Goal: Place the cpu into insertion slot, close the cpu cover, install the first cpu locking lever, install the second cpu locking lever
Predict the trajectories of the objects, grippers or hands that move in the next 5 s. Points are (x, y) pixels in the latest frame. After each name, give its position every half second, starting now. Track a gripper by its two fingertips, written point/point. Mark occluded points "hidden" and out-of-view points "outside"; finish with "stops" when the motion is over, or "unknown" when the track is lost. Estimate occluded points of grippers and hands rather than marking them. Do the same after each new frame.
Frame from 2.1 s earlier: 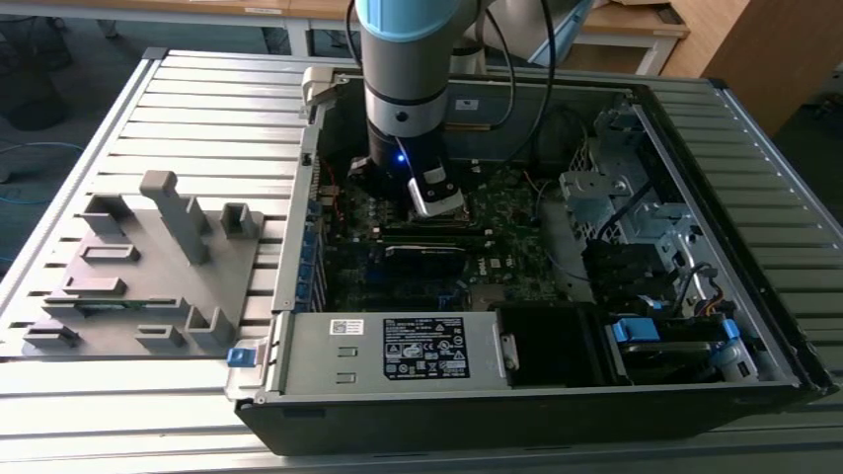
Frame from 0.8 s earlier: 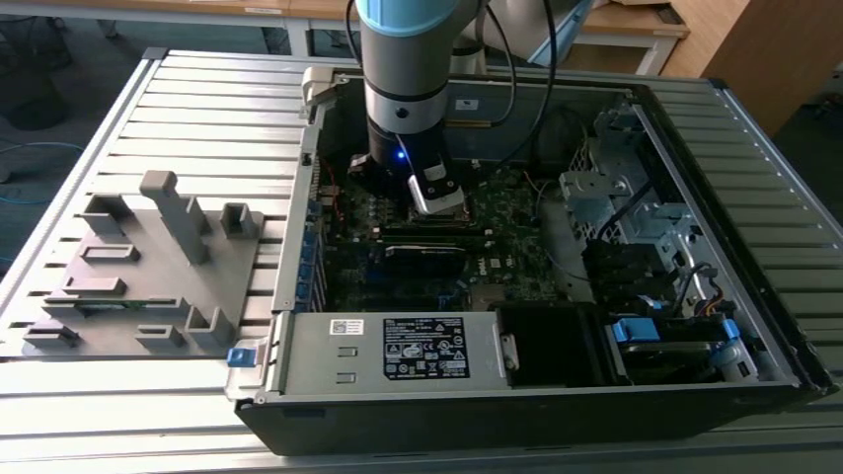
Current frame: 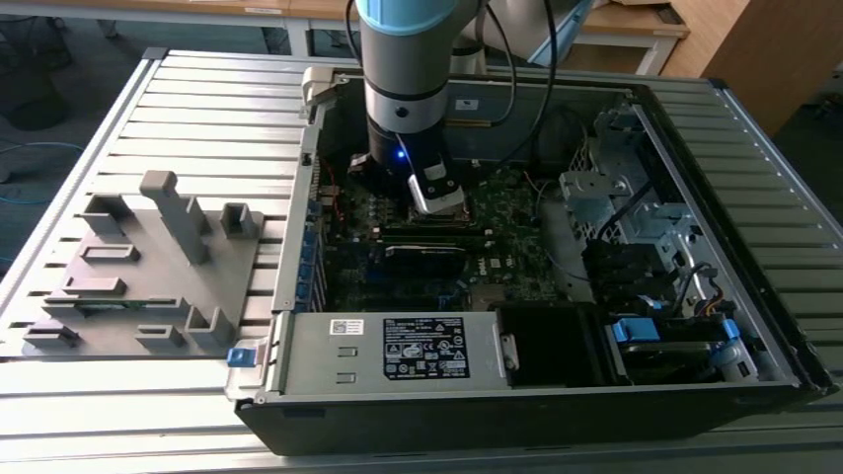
gripper: (408, 213)/(408, 213) (408, 211)/(408, 211) (408, 210)/(408, 210) (410, 210)/(410, 210) (416, 210)/(416, 210) (421, 210)/(421, 210) (425, 211)/(425, 211) (427, 210)/(427, 210) (431, 209)/(431, 209) (437, 208)/(437, 208) (440, 204)/(440, 204)

